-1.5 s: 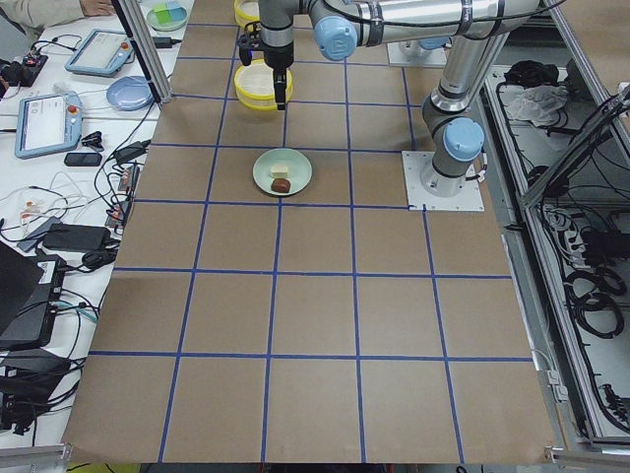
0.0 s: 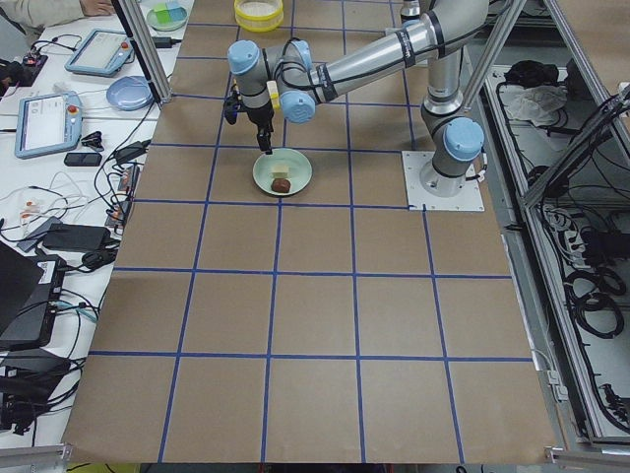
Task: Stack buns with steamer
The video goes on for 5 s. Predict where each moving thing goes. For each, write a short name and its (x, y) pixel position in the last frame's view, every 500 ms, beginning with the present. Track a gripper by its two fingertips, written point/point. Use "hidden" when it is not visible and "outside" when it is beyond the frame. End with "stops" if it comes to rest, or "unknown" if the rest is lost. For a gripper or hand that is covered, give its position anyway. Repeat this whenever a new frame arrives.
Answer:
pale yellow bun: (280, 170) (280, 170) (280, 170) (277, 167) (266, 150) (259, 138) hidden hidden hidden hidden hidden
left gripper: (269, 154)/(268, 147) (271, 164)/(270, 157) (273, 172)/(272, 166) (274, 172)/(273, 164) (264, 153)/(264, 146) (256, 135)/(256, 128) (254, 117)/(254, 110) (252, 98)/(252, 92) (256, 93)/(256, 86) (254, 90)/(259, 83) (249, 86)/(262, 80)

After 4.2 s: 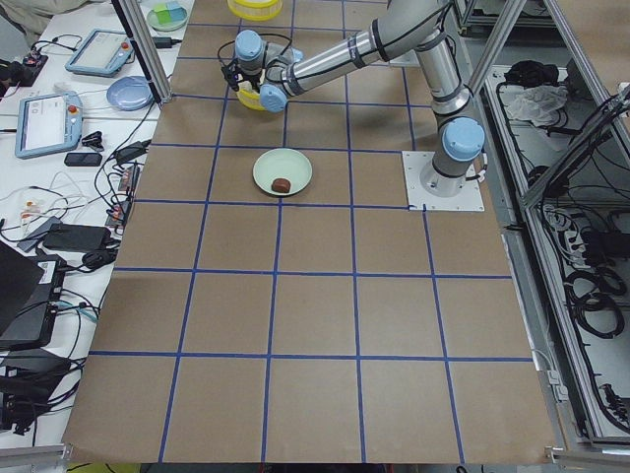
brown bun: (281, 185) (281, 185) (281, 185) (281, 185) (281, 185) (281, 185) (281, 185) (281, 185) (281, 184) (281, 182) (271, 153)
yellow steamer tier: (255, 2) (255, 3) (256, 4) (253, 12) (250, 23) (252, 45) (255, 63) (259, 67) stops
left gripper: (257, 92)/(257, 85) (252, 89)/(260, 82) (248, 85)/(263, 79) (248, 103)/(257, 97) (250, 126)/(252, 122) (262, 154)/(266, 151) (270, 179)/(279, 175) (267, 186)/(281, 177) (272, 185)/(281, 177) (276, 184)/(280, 177) (268, 156)/(273, 150)
right gripper: outside outside outside outside (259, 10)/(259, 6) (263, 30)/(263, 26) (267, 47)/(267, 43) (271, 49)/(271, 45) (272, 50)/(272, 46) (273, 51)/(273, 46) outside

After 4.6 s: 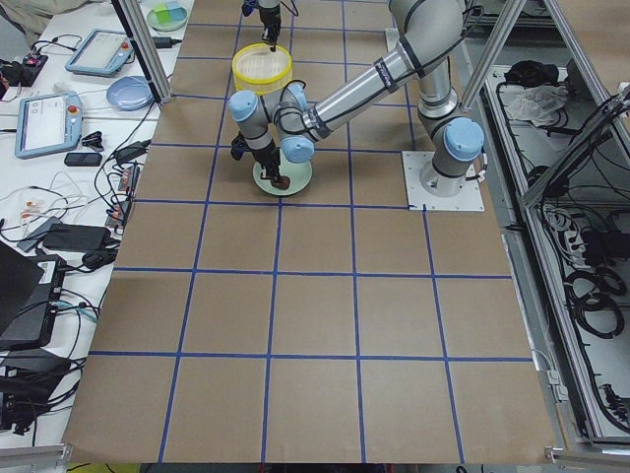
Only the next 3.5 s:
brown bun: (281, 182) (270, 148) (259, 113) (248, 79) (251, 77) (256, 78) stops
left gripper: (277, 184)/(280, 177) (267, 151)/(271, 145) (257, 117)/(263, 112) (248, 83)/(255, 79) (246, 78)/(259, 78) (244, 75)/(263, 78) (245, 83)/(262, 85) (248, 104)/(254, 100)

